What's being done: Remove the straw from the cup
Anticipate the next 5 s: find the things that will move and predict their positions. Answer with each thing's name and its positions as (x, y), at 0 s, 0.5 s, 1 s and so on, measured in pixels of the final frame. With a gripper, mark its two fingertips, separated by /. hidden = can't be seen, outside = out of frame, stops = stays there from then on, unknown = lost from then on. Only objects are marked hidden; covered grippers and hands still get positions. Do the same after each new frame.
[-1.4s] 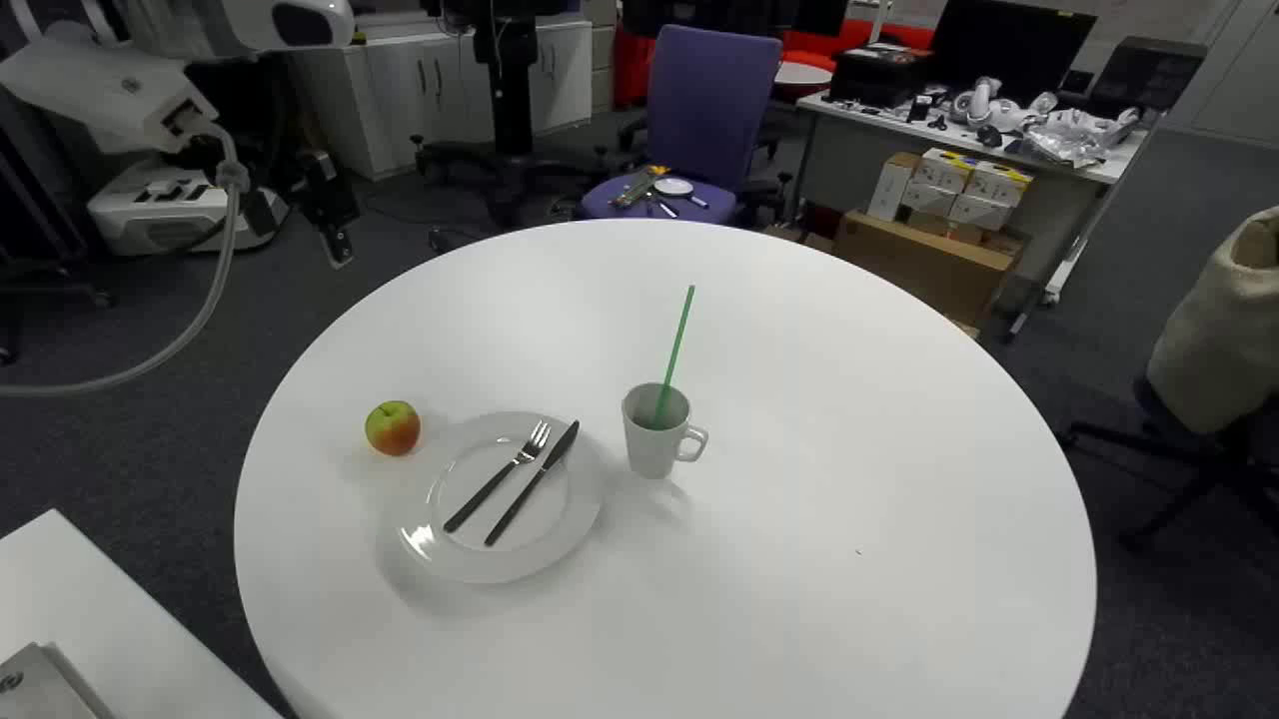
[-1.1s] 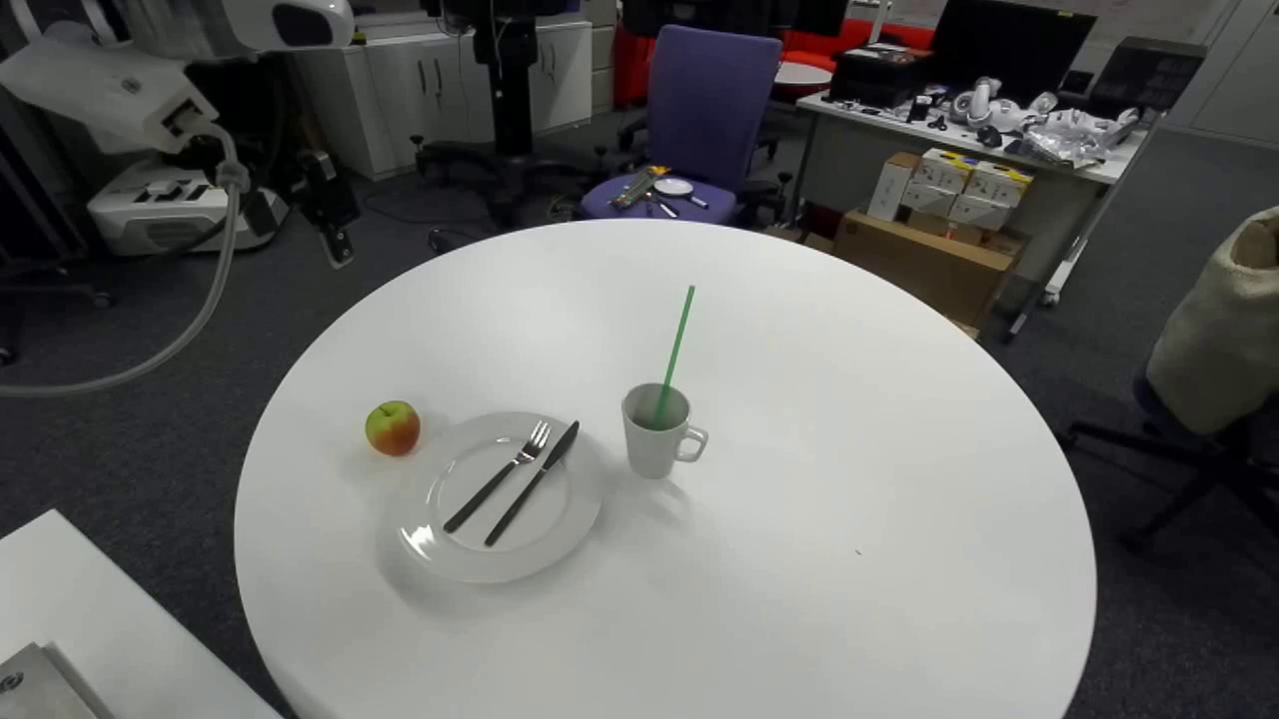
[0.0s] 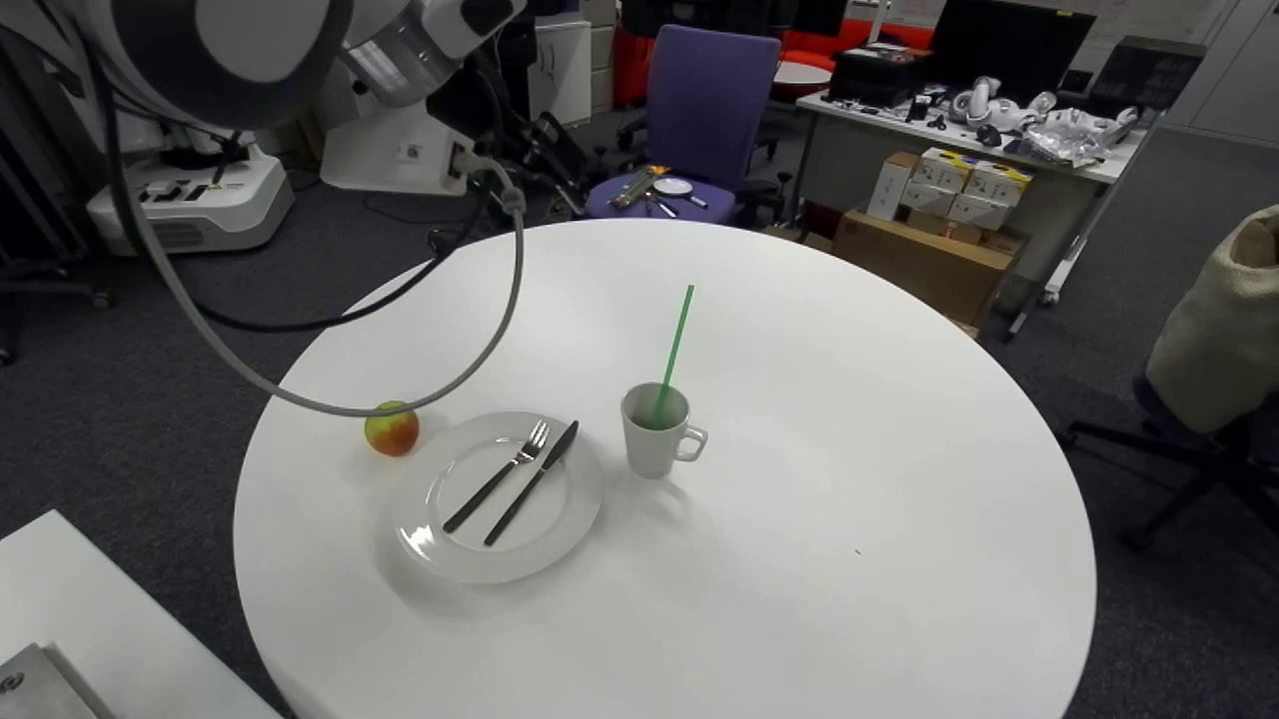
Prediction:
green straw: (669, 372) (669, 372) (669, 372) (669, 372) (669, 372) (669, 372) (669, 372) (669, 372) (675, 366) (716, 310) (731, 362)
gripper: (585, 204)/(518, 201) (592, 206)/(525, 202) (654, 266)/(591, 256) (687, 282)/(628, 270) (692, 290)/(636, 276) (732, 300)/(675, 287) (722, 311)/(668, 296) (706, 313)/(677, 304) (704, 309)/(703, 308) (750, 239)/(749, 239) (845, 222)/(844, 222)

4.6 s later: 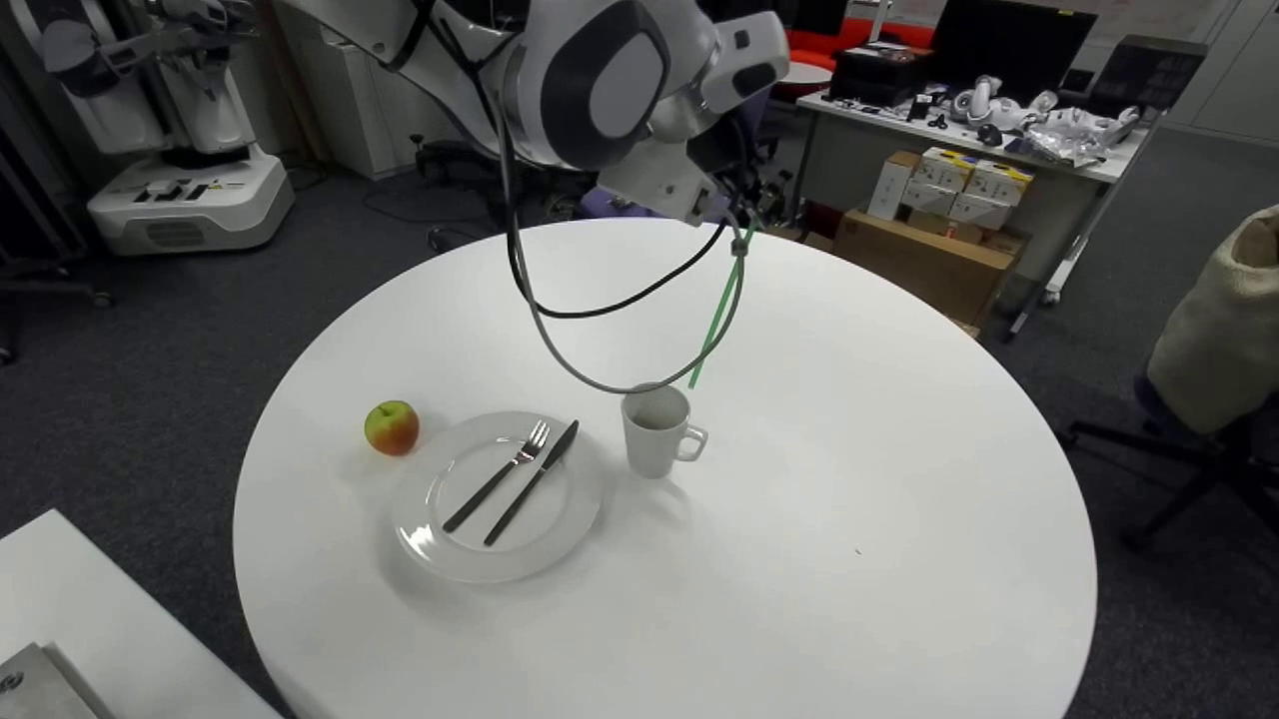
green straw: (725, 298) (733, 377) (732, 452) (718, 517) (715, 542) (715, 551) (713, 563) (712, 575) (709, 589) stops
gripper: (769, 223)/(768, 223) (849, 246)/(848, 246) (821, 398)/(820, 397) (813, 485)/(812, 484) (797, 475)/(796, 475) (803, 501)/(803, 500) (811, 510)/(810, 509) (810, 530)/(799, 520) (828, 536)/(788, 500) (833, 464)/(786, 416) (848, 342)/(784, 297)

